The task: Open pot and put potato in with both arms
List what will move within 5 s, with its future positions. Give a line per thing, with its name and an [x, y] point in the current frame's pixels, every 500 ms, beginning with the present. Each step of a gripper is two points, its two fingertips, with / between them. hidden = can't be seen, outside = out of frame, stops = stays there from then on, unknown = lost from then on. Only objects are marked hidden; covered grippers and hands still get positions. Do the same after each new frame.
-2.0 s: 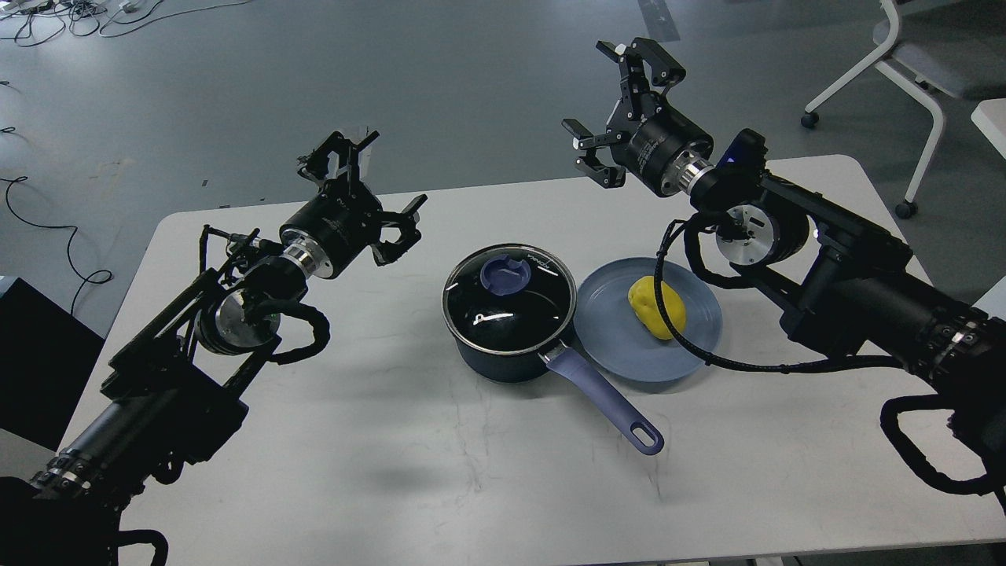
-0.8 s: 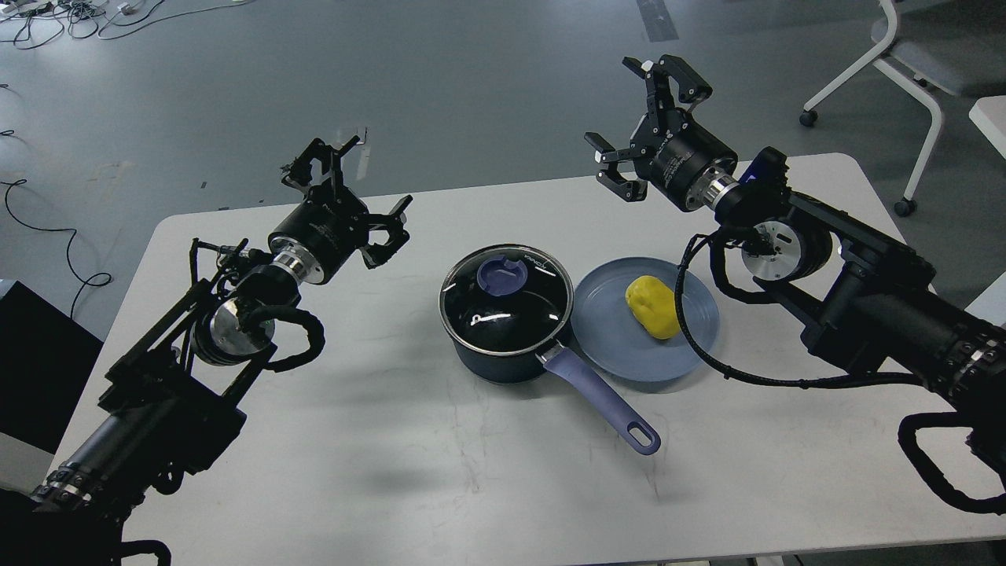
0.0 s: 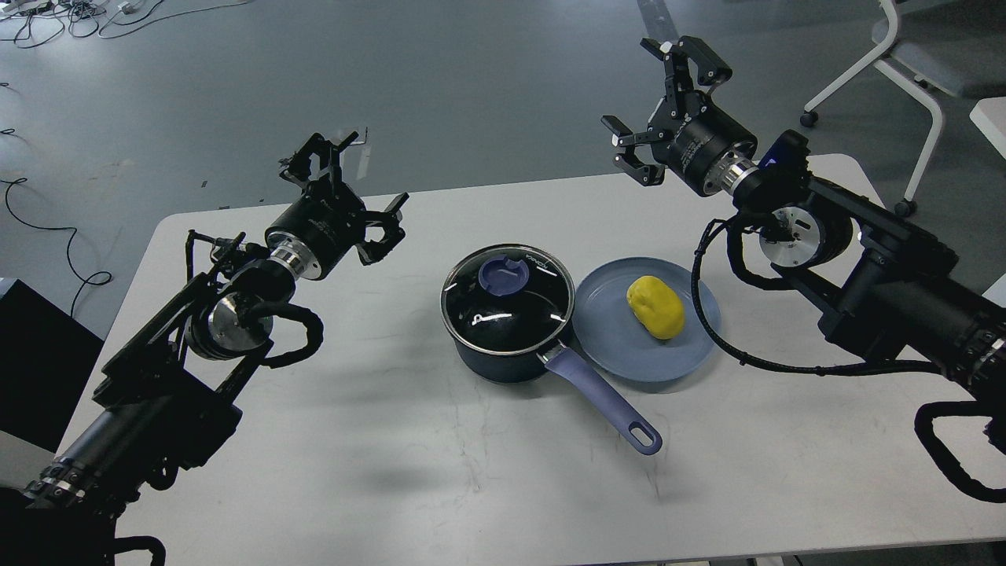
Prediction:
robot's left gripper: [354, 131]/[403, 186] [377, 60]/[375, 106] [566, 204]/[515, 157] [530, 274]/[494, 217] [553, 283]/[517, 226] [552, 286]/[516, 232] [552, 301]/[516, 249] [553, 298]/[516, 249] [549, 301]/[512, 253] [543, 291]/[522, 265] [546, 274]/[525, 250]
robot's right gripper: [640, 41]/[602, 112] [684, 33]/[643, 103] [726, 57]/[684, 124] [744, 58]/[703, 124] [750, 63]/[710, 130] [751, 68]/[712, 134] [752, 71]/[712, 137] [754, 76]/[715, 141] [758, 79]/[720, 144] [768, 83]/[729, 147] [771, 87]/[732, 150]

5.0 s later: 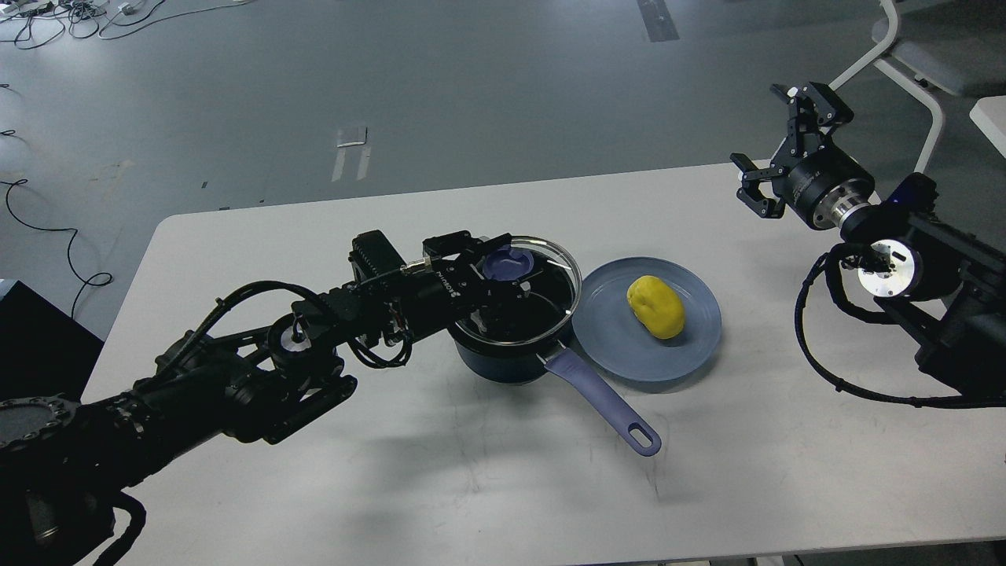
glass lid with blue knob: [516, 291] [464, 239] [374, 289] [357, 314] [351, 334] [347, 346] stops
robot's left gripper: [546, 276]/[525, 252] [498, 224]/[477, 202] [400, 265]/[379, 246] [379, 292]/[356, 278] [375, 319]/[342, 302] [375, 325]/[330, 307] [330, 152]/[293, 171] [302, 50]/[311, 112] [305, 79]/[315, 139] [313, 76]/[326, 137] [308, 91]/[321, 150]
robot's right gripper: [771, 87]/[732, 150] [769, 84]/[730, 147] [771, 90]/[732, 152] [771, 92]/[732, 154] [773, 93]/[734, 155] [767, 98]/[731, 160] [693, 84]/[690, 145] [629, 234]/[670, 233] [627, 307]/[667, 292] [627, 324]/[659, 308] [627, 319]/[639, 310]

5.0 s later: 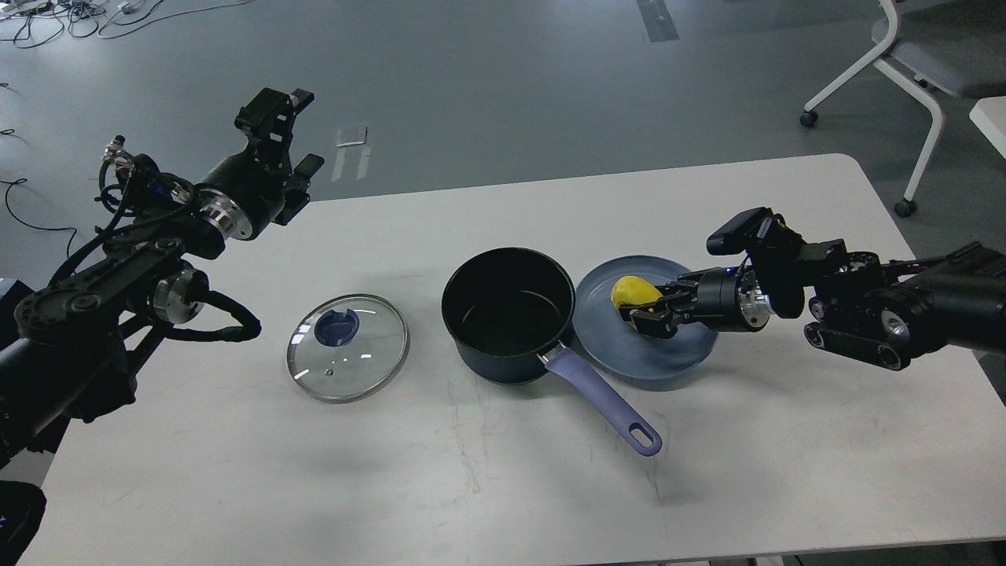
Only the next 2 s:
yellow potato: [638, 303] [566, 227] [514, 278] [525, 309] [527, 307]
robot's left gripper: [308, 91]/[320, 151] [311, 88]/[325, 149] [297, 94]/[319, 158] [319, 105]/[348, 166] [314, 138]/[365, 192]
robot's right gripper: [626, 314]/[638, 305] [560, 227]/[573, 217] [491, 278]/[531, 250] [491, 166]/[526, 192] [603, 58]/[567, 127]

